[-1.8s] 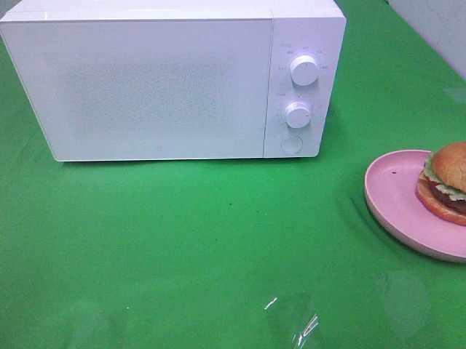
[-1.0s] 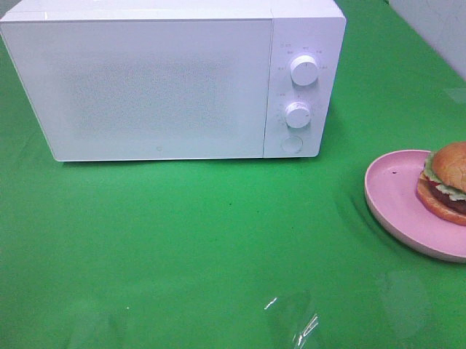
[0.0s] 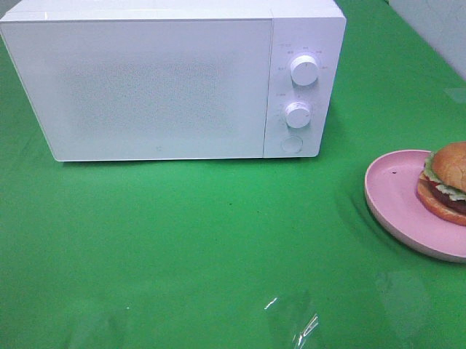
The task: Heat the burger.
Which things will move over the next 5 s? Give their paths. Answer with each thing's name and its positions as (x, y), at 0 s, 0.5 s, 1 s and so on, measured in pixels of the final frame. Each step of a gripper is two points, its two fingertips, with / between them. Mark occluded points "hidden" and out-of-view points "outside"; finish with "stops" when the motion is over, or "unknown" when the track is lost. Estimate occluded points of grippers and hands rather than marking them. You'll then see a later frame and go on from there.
white microwave door: (146, 90) (146, 90) (146, 90) (146, 90) (146, 90) (146, 90) (146, 90) (146, 90) (146, 90) (131, 106) (107, 131)
right gripper: outside outside outside (367, 117)/(371, 117) (310, 139)/(314, 141) (298, 142)/(300, 145) (292, 147)/(293, 150) (289, 147)/(291, 150) (288, 145)/(289, 148) (289, 142)/(291, 145) (293, 135)/(295, 139)

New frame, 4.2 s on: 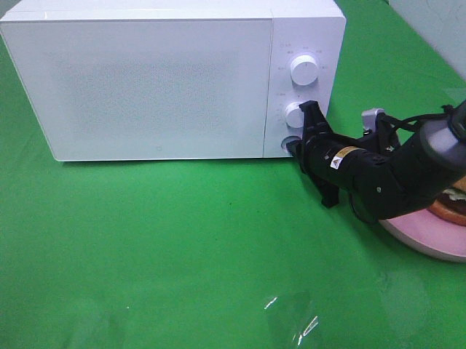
white microwave door: (146, 90) (122, 116) (98, 142) (85, 154) stops
pink plate: (443, 205) (443, 205) (443, 205) (443, 205) (443, 205) (443, 205) (443, 205) (443, 205) (443, 205) (444, 204) (429, 202)
burger: (455, 183) (455, 183) (455, 183) (455, 183) (455, 183) (455, 183) (455, 183) (455, 183) (455, 183) (456, 183) (439, 175)
right gripper: (287, 145)/(288, 148) (291, 139)/(292, 142) (295, 133)/(296, 136) (289, 123)/(291, 126) (282, 119)/(285, 121) (338, 124)/(357, 127) (340, 167)/(397, 161) (352, 215)/(408, 201) (353, 226)/(397, 209) (371, 223)/(388, 213) (371, 224)/(381, 216)

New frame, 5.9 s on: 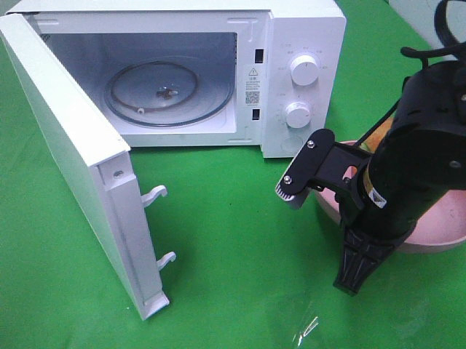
pink plate: (394, 197) (352, 196) (310, 196) (268, 195) (244, 200) (218, 173) (191, 142) (158, 119) (145, 103) (172, 103) (175, 101)
burger: (398, 159) (349, 156) (301, 153) (252, 151) (221, 161) (199, 137) (179, 103) (149, 80) (141, 72) (168, 73) (171, 73)
right gripper: (359, 230)/(367, 220) (343, 229)/(349, 218) (326, 228)/(331, 216) (310, 227)/(313, 214) (286, 231)/(288, 219) (254, 200)/(256, 189) (232, 164)/(234, 154) (199, 135)/(202, 126) (178, 121)/(180, 113) (186, 124)/(186, 116) (182, 124)/(182, 116)

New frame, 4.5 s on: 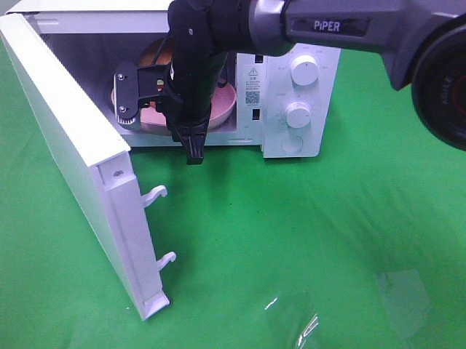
right gripper: (186, 124)/(186, 116) (181, 124)/(181, 116) (179, 130)/(183, 115) (175, 142)/(196, 117) (168, 147)/(210, 112) (175, 166)/(217, 132) (185, 188)/(222, 157) (216, 174)/(252, 147) (242, 161)/(277, 135) outside outside

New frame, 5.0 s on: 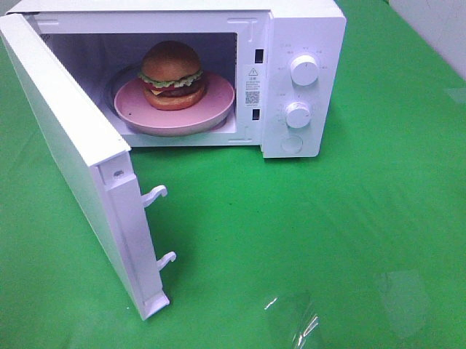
white microwave door: (83, 155) (83, 155) (83, 155) (83, 155) (83, 155) (83, 155) (83, 155) (83, 155) (83, 155) (83, 155) (138, 121)
left gripper: outside outside outside outside outside outside outside outside outside (38, 119)/(36, 129) (86, 103)/(84, 113)

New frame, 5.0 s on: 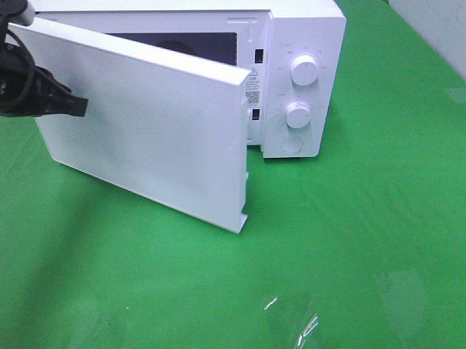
white microwave door: (138, 121) (146, 94) stops
left gripper: (86, 103)/(84, 113) (143, 92)/(141, 100) (214, 98)/(210, 107) (222, 91)/(212, 102) (230, 85)/(215, 97) outside outside outside outside outside outside

